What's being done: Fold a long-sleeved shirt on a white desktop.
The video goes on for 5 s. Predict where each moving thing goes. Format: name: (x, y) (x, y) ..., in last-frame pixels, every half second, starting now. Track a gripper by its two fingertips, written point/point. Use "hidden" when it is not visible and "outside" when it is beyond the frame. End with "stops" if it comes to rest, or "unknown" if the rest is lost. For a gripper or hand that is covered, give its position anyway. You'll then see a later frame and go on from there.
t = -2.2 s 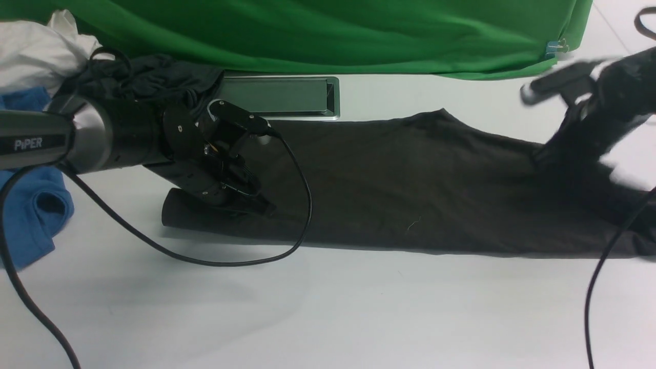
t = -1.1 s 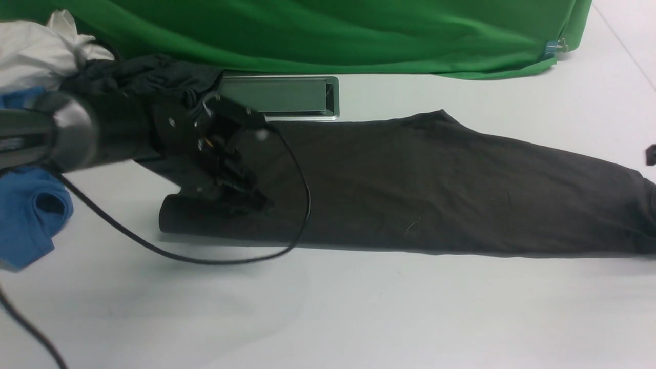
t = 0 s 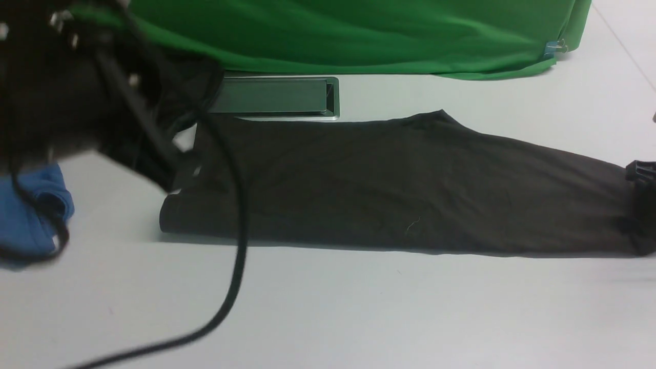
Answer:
dark gray long-sleeved shirt: (408, 190) (457, 192) (463, 189) (420, 187) (408, 190) (399, 194) (394, 196) (394, 196) (389, 186) stops
robot's left gripper: (204, 70)/(205, 72) (156, 119)/(158, 120) (155, 116)/(157, 118) (156, 122)/(158, 123) (156, 122)/(158, 123) (156, 122)/(158, 123) (216, 126)/(218, 127) (298, 161)/(299, 161) (287, 220)/(287, 221) (254, 112)/(255, 113) (90, 121)/(92, 122)
robot's right gripper: (636, 213)/(644, 216) outside (564, 37)/(571, 39) (404, 53)/(410, 55) (352, 86)/(358, 87) (314, 70)/(341, 79) (452, 123)/(455, 122) (489, 154)/(495, 153) (464, 149)/(470, 148) (474, 116)/(480, 115) (579, 83)/(581, 82)

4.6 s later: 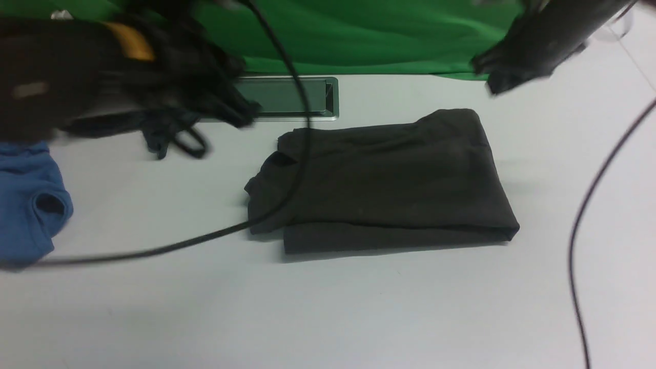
robot's left gripper: (234, 64)/(235, 65) (66, 172)/(69, 173) (67, 244)/(70, 246) (67, 245)/(69, 246) (67, 245)/(69, 246) (67, 245)/(69, 246) (67, 245)/(69, 246) (18, 282)/(21, 282) (45, 313)/(47, 313) stops
robot's right gripper: (491, 87)/(498, 86) (612, 129)/(614, 128) outside outside outside outside outside outside outside stops

